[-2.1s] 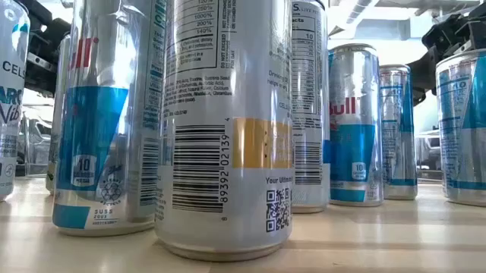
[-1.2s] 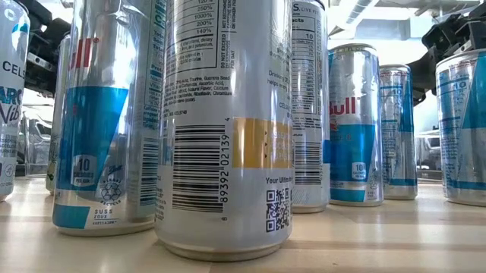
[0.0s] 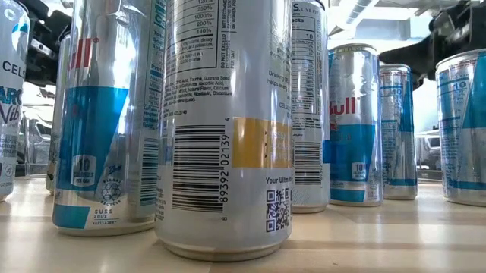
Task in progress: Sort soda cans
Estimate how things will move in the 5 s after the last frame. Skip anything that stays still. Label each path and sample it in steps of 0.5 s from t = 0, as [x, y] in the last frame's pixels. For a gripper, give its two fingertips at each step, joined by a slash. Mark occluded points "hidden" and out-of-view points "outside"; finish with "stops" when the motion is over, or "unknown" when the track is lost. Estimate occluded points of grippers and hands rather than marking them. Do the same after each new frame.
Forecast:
robot's left gripper: [129, 80]/[129, 80] [129, 82]/[129, 82] [129, 79]/[129, 79] [135, 83]/[134, 82] [138, 77]/[136, 70] [142, 43]/[134, 26] [169, 38]/[159, 20] [175, 19]/outside [184, 46]/[174, 22] [183, 78]/[173, 50] [180, 88]/[167, 66]
robot's right gripper: [379, 55]/[378, 57] [377, 47]/[376, 50] [364, 49]/[363, 52] [360, 48]/[360, 50] [352, 48]/[352, 51] [344, 50]/[344, 61] [345, 43]/[344, 57] [338, 53]/[337, 68] [337, 57]/[336, 72] stops

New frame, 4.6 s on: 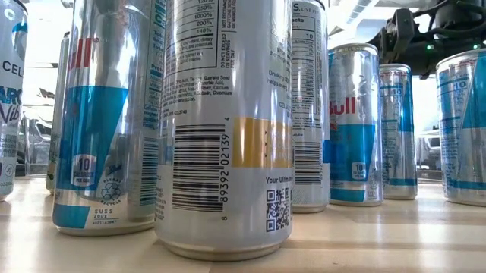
robot's left gripper: [183, 84]/[172, 57] [180, 91]/[167, 71] [184, 92]/[174, 78] [190, 49]/[186, 35] [179, 35]/[179, 27] [171, 87]/[174, 83] [169, 113]/[173, 110] [172, 111]/[178, 106] [151, 84]/[156, 75] [138, 43]/[110, 11] [136, 54]/[88, 26]
robot's right gripper: [337, 57]/[336, 72] [337, 57]/[336, 73] [337, 61]/[336, 76] [337, 60]/[336, 76] [336, 71]/[337, 85] [337, 79]/[338, 92] [337, 81]/[338, 95] [336, 83]/[339, 97] [337, 85]/[341, 99] [336, 83]/[340, 97] [336, 78]/[339, 93]

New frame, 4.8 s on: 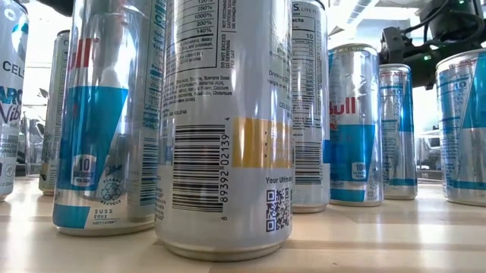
robot's left gripper: [136, 46]/[90, 19] [131, 49]/[77, 16] [127, 59]/[74, 28] [120, 78]/[72, 51] [124, 76]/[96, 59] [137, 21]/outside [145, 21]/[133, 10] [151, 51]/[144, 44] [152, 88]/[145, 84] [160, 97]/[158, 94] [158, 98]/[157, 93]

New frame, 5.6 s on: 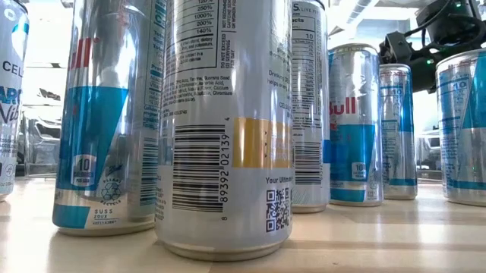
robot's left gripper: [153, 79]/[154, 71] [139, 28]/outside [165, 37]/[151, 13] [228, 34]/[211, 18] [264, 44]/[246, 26] [272, 63]/[251, 40] [277, 77]/[258, 57] [271, 62]/[259, 44] [216, 13]/outside outside [136, 38]/[141, 32]
robot's right gripper: [339, 87]/[341, 102] [339, 88]/[341, 101] [338, 89]/[341, 102] [337, 87]/[340, 100] [338, 88]/[341, 101] [339, 93]/[342, 106] [339, 93]/[342, 106] [340, 93]/[342, 106] [341, 98]/[343, 110] stops

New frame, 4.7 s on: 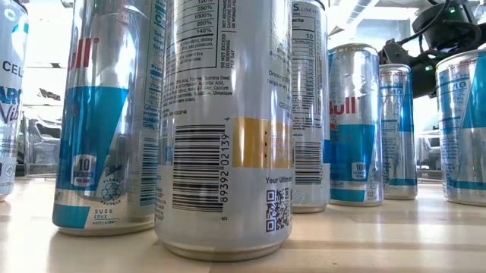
robot's left gripper: [141, 10]/outside [134, 51]/[140, 48] [128, 77]/[136, 75] [128, 88]/[138, 85] [138, 103]/[147, 102] [137, 100]/[148, 97] [129, 82]/[135, 72] [152, 33]/[141, 11] [189, 20]/outside [191, 39]/[180, 19] [194, 35]/[184, 15]
robot's right gripper: [340, 98]/[343, 111] [340, 98]/[343, 111] [339, 97]/[343, 109] [339, 94]/[342, 107] [339, 94]/[342, 107] [339, 94]/[342, 107] [339, 94]/[342, 107] [338, 82]/[339, 97] outside/[335, 19] [402, 17]/[379, 45] outside/[325, 20]

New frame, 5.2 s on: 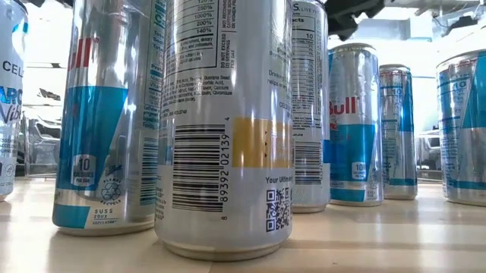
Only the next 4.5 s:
robot's left gripper: [184, 52]/[174, 34] [172, 56]/[160, 38] [174, 48]/[163, 27] [173, 49]/[165, 26] [171, 53]/[161, 34] [176, 51]/[168, 34] [175, 53]/[167, 36] [161, 45]/[147, 27] [139, 28]/[127, 6] [139, 34]/[128, 13]
robot's right gripper: [318, 13]/[309, 32] [316, 8]/[297, 28] outside/[298, 30] outside/[288, 40] [304, 38]/[273, 78] [309, 27]/[281, 60] [309, 31]/[277, 49] outside outside/[211, 6] [222, 34]/[220, 41]

